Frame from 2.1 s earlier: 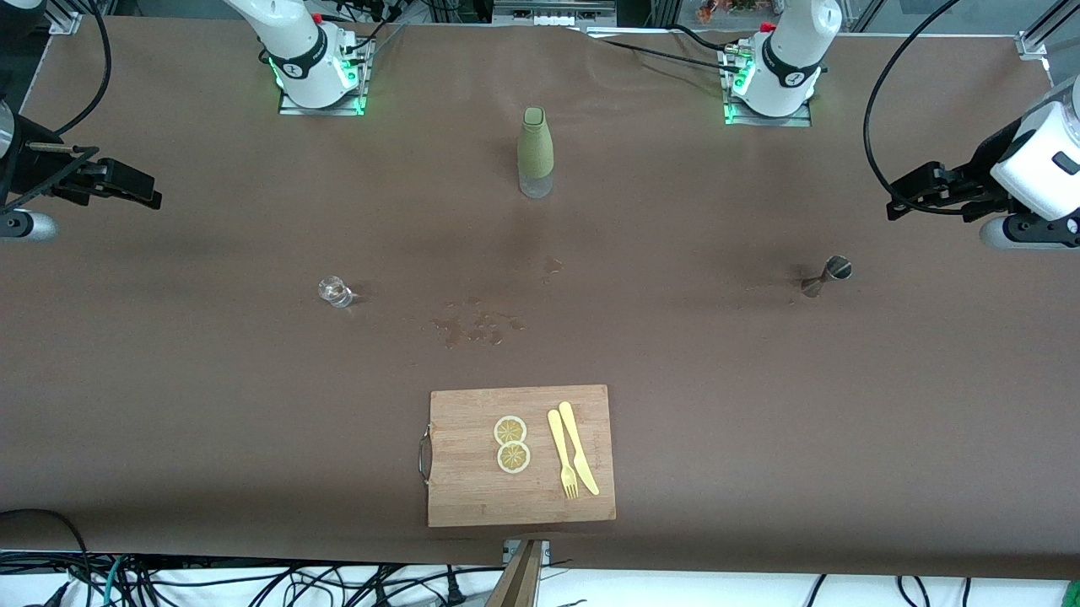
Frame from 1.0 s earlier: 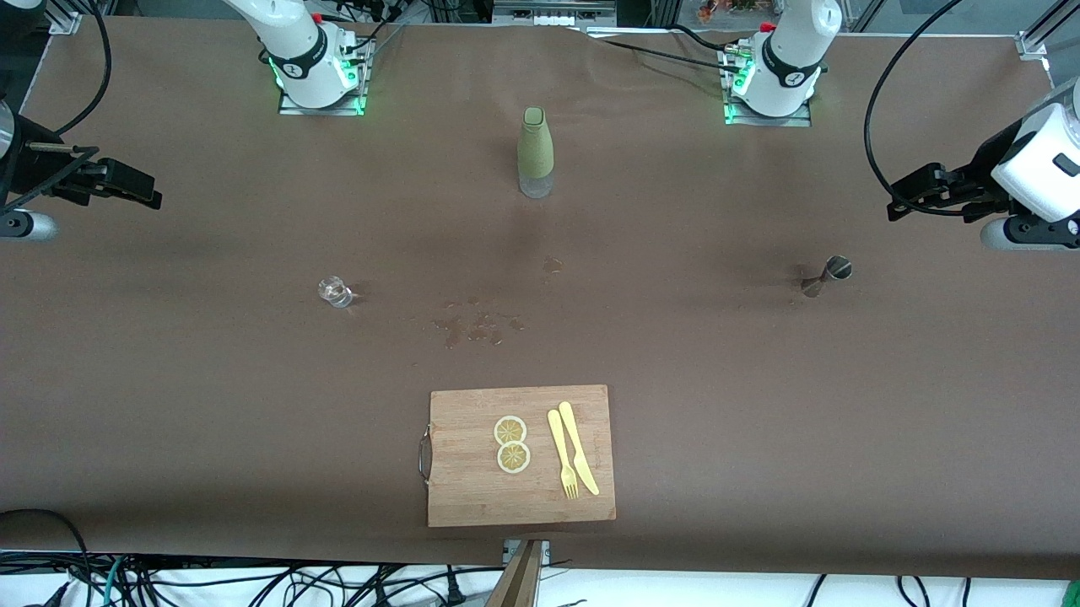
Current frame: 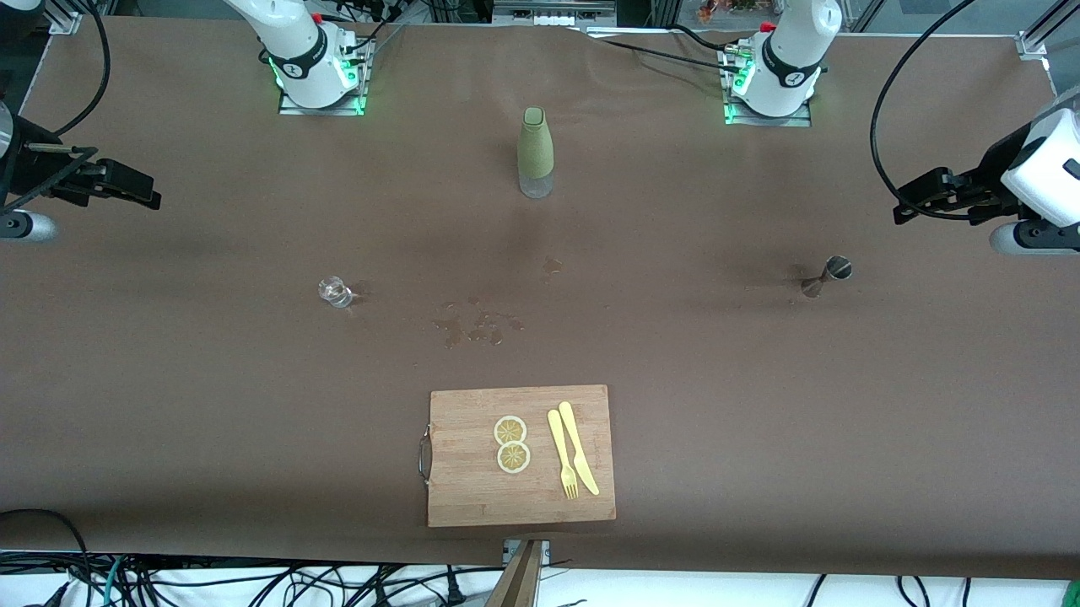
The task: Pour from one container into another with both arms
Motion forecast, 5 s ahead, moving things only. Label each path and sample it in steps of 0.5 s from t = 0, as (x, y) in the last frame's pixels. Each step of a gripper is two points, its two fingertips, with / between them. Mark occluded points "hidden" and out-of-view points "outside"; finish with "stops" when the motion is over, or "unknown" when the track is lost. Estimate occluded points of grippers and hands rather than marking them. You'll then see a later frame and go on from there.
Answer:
robot's left gripper: (899, 216)/(968, 216) (902, 220)/(970, 219) (901, 219)/(968, 221) (941, 215)/(1001, 239) (990, 198)/(1021, 247) (963, 201)/(968, 255) (912, 225)/(909, 273) (878, 238)/(879, 283) (840, 253)/(844, 295) (824, 259)/(828, 301) (822, 260)/(826, 301)
robot's right gripper: (88, 200)/(154, 203) (104, 210)/(169, 207) (115, 212)/(180, 207) (122, 211)/(186, 203) (137, 222)/(199, 200) (217, 278)/(257, 239) (252, 315)/(270, 267) (287, 322)/(294, 274) (308, 305)/(312, 259) (316, 305)/(319, 262) (328, 307)/(332, 266)

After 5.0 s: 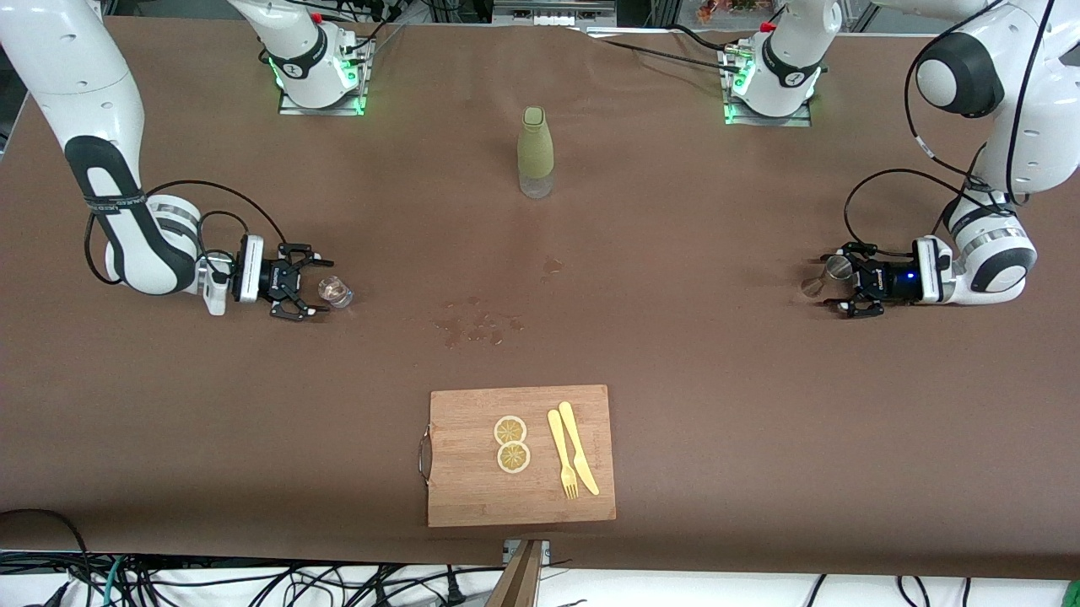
metal jigger: (825, 277) (825, 277) (825, 277) (825, 277) (790, 287) (735, 304) (656, 317) (572, 315) (537, 309) (511, 301) (489, 295)
robot's left gripper: (822, 260)/(825, 301) (817, 268)/(819, 293) (816, 273)/(818, 288) (817, 276)/(818, 285) (806, 277)/(806, 286) (737, 299)/(737, 308) (649, 319)/(648, 329) (560, 316)/(560, 326) (521, 300)/(521, 310) (494, 289)/(494, 300) (483, 293)/(483, 303)
robot's right gripper: (328, 308)/(332, 266) (334, 309)/(338, 267) (341, 310)/(345, 268) (343, 308)/(346, 269) (349, 303)/(350, 264) (346, 305)/(348, 267) (352, 304)/(353, 270) (356, 300)/(356, 273) (358, 294)/(359, 278) (359, 292)/(359, 280) (358, 299)/(359, 287)

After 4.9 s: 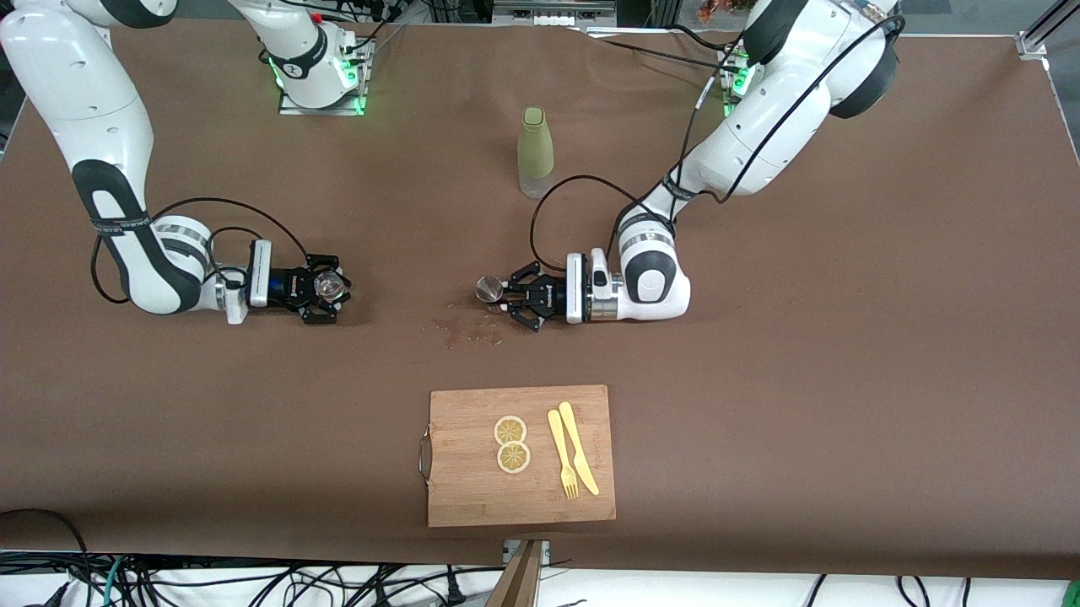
small clear glass: (331, 287) (352, 292) (373, 298) (395, 292) (418, 285) (436, 279) (442, 274) (447, 272) (449, 275) (440, 275) (428, 273)
robot's right gripper: (358, 296)/(359, 284) (367, 305)/(367, 292) (399, 311)/(401, 297) (430, 310)/(433, 296) (454, 301)/(457, 288) (449, 294)/(452, 280) (450, 289)/(454, 276) (455, 287)/(458, 274) (456, 291)/(460, 277) (455, 291)/(460, 278) (437, 303)/(444, 289)

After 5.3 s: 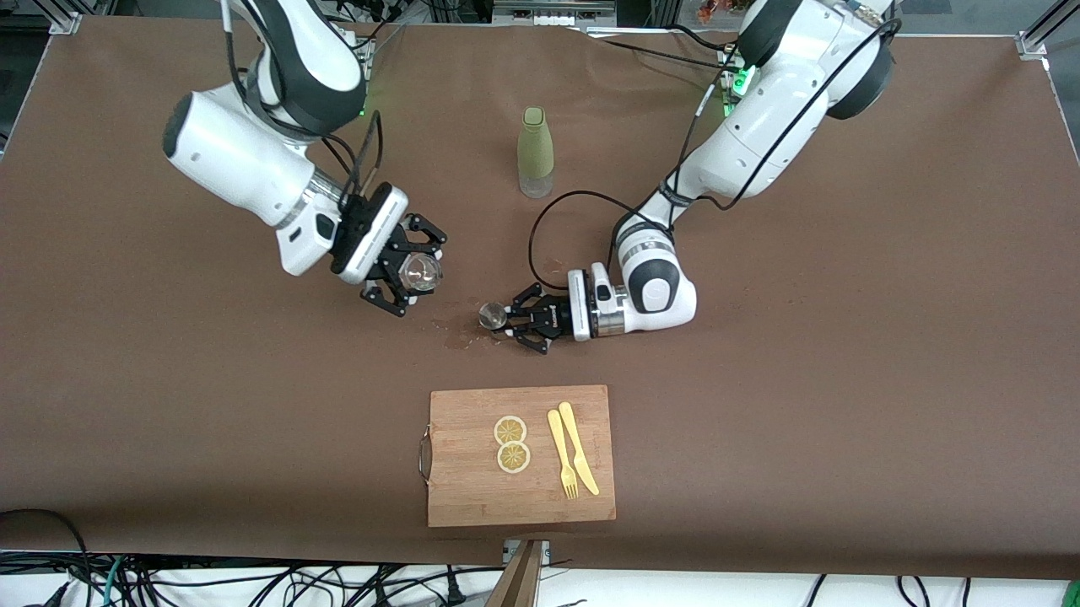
small clear glass: (420, 271) (360, 275) (334, 294) (307, 303) (280, 312) (276, 311) (289, 304) (301, 298) stops
metal jigger: (493, 320) (556, 322) (641, 308) (709, 291) (778, 274) (809, 266) stops
robot's left gripper: (491, 320)/(492, 330) (550, 325)/(550, 335) (634, 307)/(633, 317) (738, 285)/(737, 295) (787, 270)/(786, 279) (810, 261)/(810, 270) (808, 265)/(807, 274) (807, 260)/(806, 283) (850, 261)/(842, 302) (891, 261)/(884, 304) (885, 256)/(897, 297)
robot's right gripper: (438, 298)/(446, 283) (388, 306)/(397, 290) (366, 318)/(372, 302) (326, 319)/(332, 304) (284, 335)/(292, 320) (317, 335)/(323, 322) (322, 327)/(326, 315) (326, 311)/(329, 298) (322, 302)/(325, 289) (316, 310)/(323, 279) (297, 307)/(305, 268)

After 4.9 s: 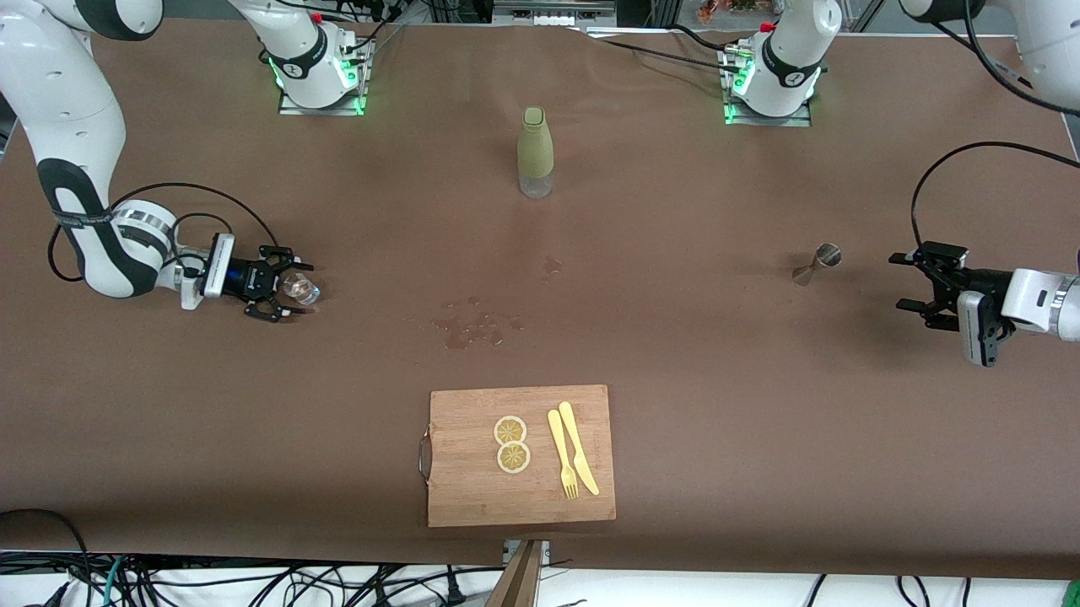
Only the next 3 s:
robot's left gripper: (891, 259)/(899, 300) (870, 249)/(900, 295) (894, 261)/(944, 299) (893, 221)/(959, 238) (901, 190)/(968, 199) (883, 211)/(950, 222) (877, 212)/(945, 223)
robot's right gripper: (304, 310)/(312, 270) (254, 307)/(263, 267) (154, 302)/(170, 256) (108, 282)/(140, 234) (100, 230)/(155, 198) (87, 204)/(154, 184) (84, 209)/(153, 189)

